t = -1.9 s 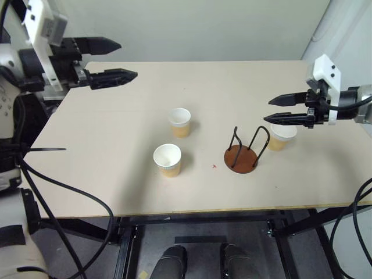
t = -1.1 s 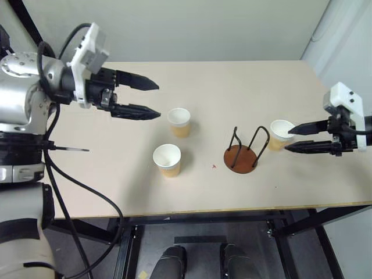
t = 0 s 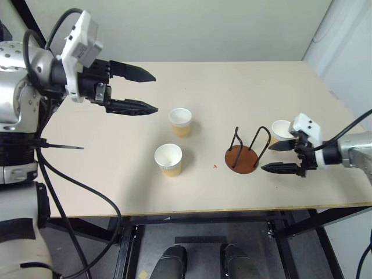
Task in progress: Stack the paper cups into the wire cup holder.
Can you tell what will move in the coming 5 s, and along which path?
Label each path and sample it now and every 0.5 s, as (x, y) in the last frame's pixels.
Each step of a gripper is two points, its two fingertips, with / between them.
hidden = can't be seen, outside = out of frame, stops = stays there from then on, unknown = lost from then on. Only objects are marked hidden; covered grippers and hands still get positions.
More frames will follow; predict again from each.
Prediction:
wire cup holder with wooden base: (245, 153) (245, 153) (237, 148) (230, 148) (223, 149) stops
paper cup: (281, 135) (281, 135) (281, 135) (280, 135) (279, 135) (279, 135) (279, 135) (280, 135) (280, 135) (280, 135) (278, 102)
left gripper: (156, 80)/(158, 110) (151, 75)/(154, 106) (154, 87)/(156, 118) (153, 89)/(156, 120) (152, 88)/(156, 119) (152, 89)/(156, 120) (153, 90)/(158, 120) (155, 85)/(159, 115) (151, 85)/(156, 116) (147, 87)/(152, 119) (139, 86)/(145, 116)
right gripper: (268, 148)/(261, 167) (254, 145)/(248, 158) (243, 143)/(241, 147) (235, 143)/(233, 145) (228, 144)/(226, 147) (236, 144)/(230, 159) (267, 151)/(263, 170) (288, 121)/(281, 147) (281, 124)/(280, 149) (279, 135)/(279, 148) (278, 105)/(277, 114)

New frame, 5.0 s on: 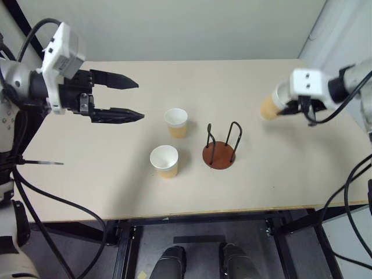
wire cup holder with wooden base: (221, 149) (221, 149) (221, 149) (221, 149) (222, 149) (224, 149) (225, 148) (227, 148) stops
paper cup: (278, 102) (241, 105) (232, 118) (225, 140) (225, 144) (227, 145) (228, 144) (229, 144) stops
paper cup: (177, 123) (177, 123) (177, 123) (177, 123) (178, 122) (178, 122) (180, 121) (182, 122) (181, 121) (191, 93) (207, 71)
paper cup: (165, 161) (165, 161) (165, 161) (165, 161) (165, 161) (166, 160) (167, 159) (169, 159) (169, 159) (171, 158) (172, 158)
left gripper: (139, 86)/(145, 116) (139, 82)/(145, 112) (138, 83)/(145, 112) (138, 83)/(144, 112) (142, 88)/(146, 115) (149, 96)/(151, 120) (164, 109)/(164, 131) (176, 112)/(174, 133) (177, 126)/(177, 130) (188, 102)/(189, 107) (203, 81)/(206, 88)
right gripper: (278, 105)/(277, 114) (248, 109)/(243, 120) (240, 122)/(236, 132) (228, 125)/(235, 143) (219, 103)/(226, 128) (215, 79)/(221, 110) (223, 78)/(228, 108) (224, 76)/(228, 106) (224, 77)/(228, 107) (239, 96)/(241, 122) (253, 113)/(254, 135)

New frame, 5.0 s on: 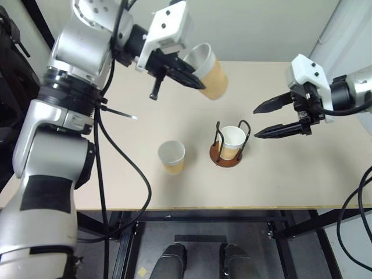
wire cup holder with wooden base: (228, 147) (231, 148) (233, 148) (237, 149) (239, 150) (240, 151) (239, 151) (236, 150) (234, 149) stops
paper cup: (231, 143) (234, 144) (237, 145) (240, 146) (241, 147) (243, 148) (241, 147) (239, 146) (237, 146) stops
paper cup: (207, 71) (220, 94) (233, 117) (241, 122) (244, 125) (245, 140) (243, 143) (240, 143) (238, 142) stops
paper cup: (172, 158) (175, 158) (178, 158) (182, 158) (184, 158) (186, 158) (185, 158) (183, 157) (181, 156) stops
left gripper: (203, 81)/(206, 88) (216, 102)/(217, 108) (229, 123)/(227, 128) (236, 128)/(234, 133) (239, 130)/(237, 135) (248, 125)/(236, 142) (230, 125)/(211, 151) (198, 135)/(180, 164) (174, 144)/(157, 175) (173, 146)/(157, 174) (177, 148)/(162, 175)
right gripper: (253, 113)/(254, 135) (271, 111)/(268, 135) (289, 109)/(282, 134) (291, 112)/(283, 135) (292, 113)/(283, 137) (293, 112)/(284, 136) (283, 107)/(276, 132) (264, 102)/(262, 129) (248, 99)/(249, 127) (244, 106)/(244, 134) (244, 108)/(243, 136)

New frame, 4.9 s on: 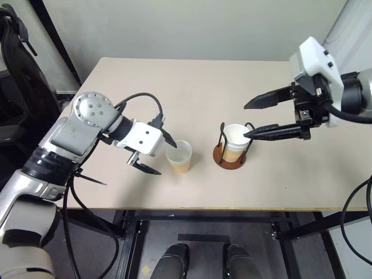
wire cup holder with wooden base: (232, 149) (232, 149) (232, 149) (232, 149) (234, 149) (237, 150) (240, 151) (243, 152) stops
paper cup: (234, 145) (234, 145) (234, 145) (234, 145) (236, 146) (239, 146) (243, 147) (246, 148) stops
paper cup: (235, 142) (235, 142) (235, 142) (235, 142) (238, 142) (241, 143) (244, 144) (247, 145) stops
paper cup: (179, 156) (179, 156) (179, 157) (180, 148) (199, 126) (224, 101) (242, 106) (252, 114) (253, 121) (252, 134) (250, 139)
left gripper: (177, 148)/(162, 174) (179, 149)/(163, 175) (181, 155)/(165, 179) (179, 153)/(175, 161) (197, 128)/(197, 135) (221, 99)/(223, 109) (240, 105)/(241, 115) (251, 113)/(250, 122) (253, 119)/(251, 128) (231, 113)/(229, 125) (171, 87)/(176, 107)
right gripper: (244, 108)/(243, 135) (245, 109)/(243, 136) (245, 107)/(243, 135) (251, 108)/(250, 136) (266, 109)/(265, 134) (284, 109)/(281, 131) (300, 86)/(294, 115) (308, 80)/(300, 111) (309, 81)/(300, 112) (308, 90)/(299, 118) (305, 109)/(298, 131)

